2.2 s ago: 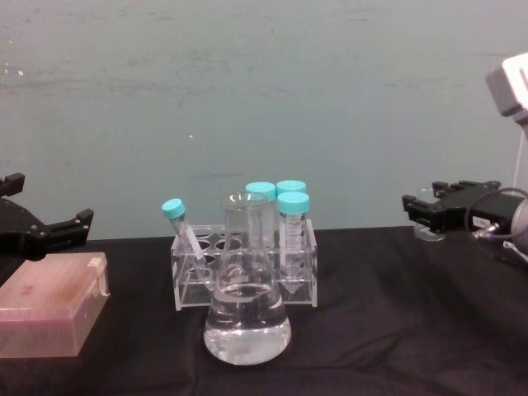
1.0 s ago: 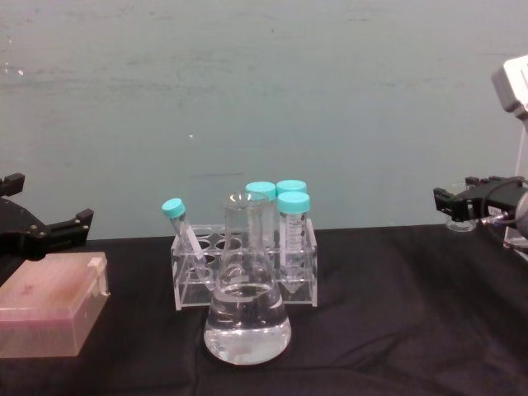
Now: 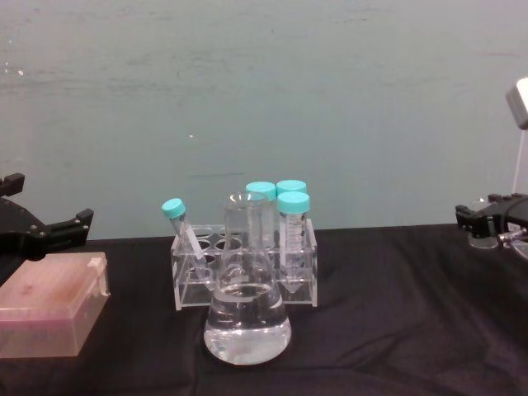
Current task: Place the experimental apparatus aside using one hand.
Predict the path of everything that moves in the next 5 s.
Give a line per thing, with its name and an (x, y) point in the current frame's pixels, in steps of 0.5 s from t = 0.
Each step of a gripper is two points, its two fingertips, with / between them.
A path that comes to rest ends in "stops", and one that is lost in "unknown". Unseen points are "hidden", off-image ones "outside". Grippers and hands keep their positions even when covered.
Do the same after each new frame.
small glass beaker: (484, 225) (488, 233) (490, 236) (489, 237) (488, 238) (488, 238) (487, 241) (485, 248) stops
robot's right gripper: (463, 210)/(490, 201) (466, 220)/(493, 211) (469, 222)/(496, 213) (467, 224)/(495, 215) (466, 225)/(493, 216) (466, 225)/(493, 216) (466, 225)/(494, 216) (460, 227)/(500, 214) (453, 229)/(508, 212) (454, 229)/(508, 212) (445, 200)/(500, 180)

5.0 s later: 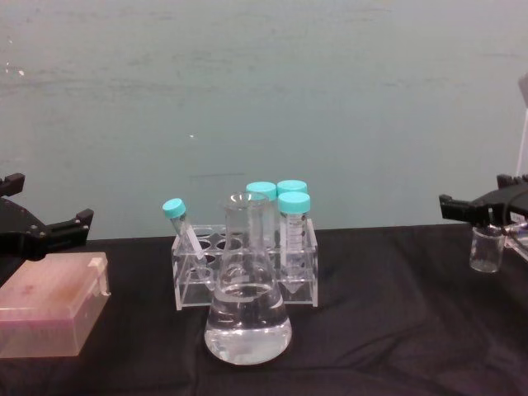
robot's right gripper: (445, 200)/(500, 180) (426, 188)/(481, 165) (404, 191)/(455, 164) (370, 218)/(417, 186) (344, 239)/(385, 207) (325, 243)/(363, 207) (307, 242)/(341, 204) (289, 237)/(321, 199) (273, 237)/(305, 198) (263, 236)/(295, 197) (246, 237)/(277, 198)

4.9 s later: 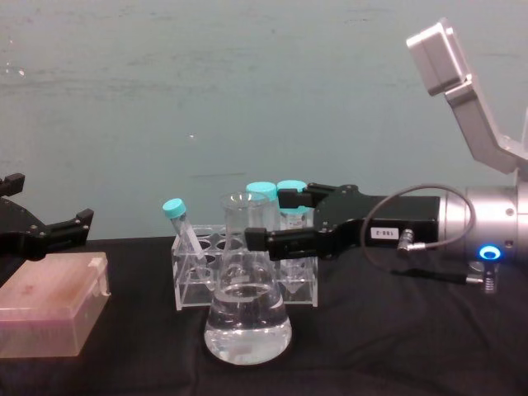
glass conical flask with clear liquid: (247, 287) (247, 287) (247, 287) (247, 287) (247, 287) (247, 287) (247, 287) (247, 286) (248, 285) (259, 279) (280, 266)
robot's right gripper: (249, 236)/(280, 197) (237, 238)/(269, 201) (226, 240)/(259, 204) (220, 242)/(253, 206) (210, 244)/(243, 208) (211, 247)/(244, 211) (211, 245)/(244, 210) (216, 238)/(237, 216) (220, 236)/(235, 219) (228, 228)/(243, 212) (256, 213)/(271, 198)

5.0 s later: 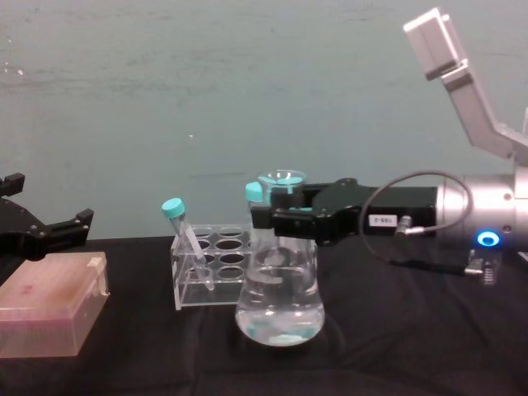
glass conical flask with clear liquid: (280, 266) (337, 236) (403, 230) (441, 231) (471, 231) (490, 232) (501, 238) (506, 242) stops
robot's right gripper: (256, 213)/(271, 198) (314, 184)/(330, 171) (382, 180)/(400, 168) (422, 183)/(442, 173) (454, 181)/(475, 171) (473, 181)/(495, 171) (483, 187)/(506, 178) (488, 192)/(510, 183) stops

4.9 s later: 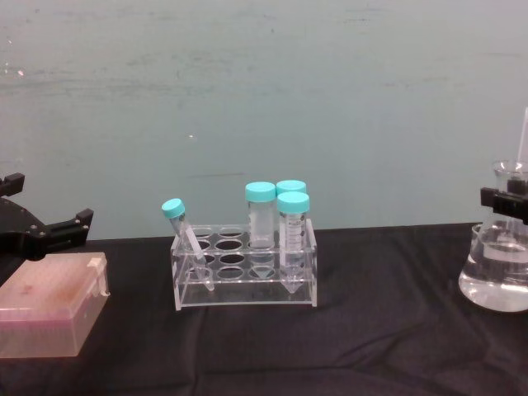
robot's right gripper: (487, 194)/(510, 185) (487, 194)/(509, 185) (477, 197)/(518, 182) (474, 199)/(523, 181) (479, 196)/outside (488, 188)/outside (494, 167)/outside (476, 152)/(526, 125) (464, 176)/(511, 143) (506, 233)/outside (525, 252)/outside

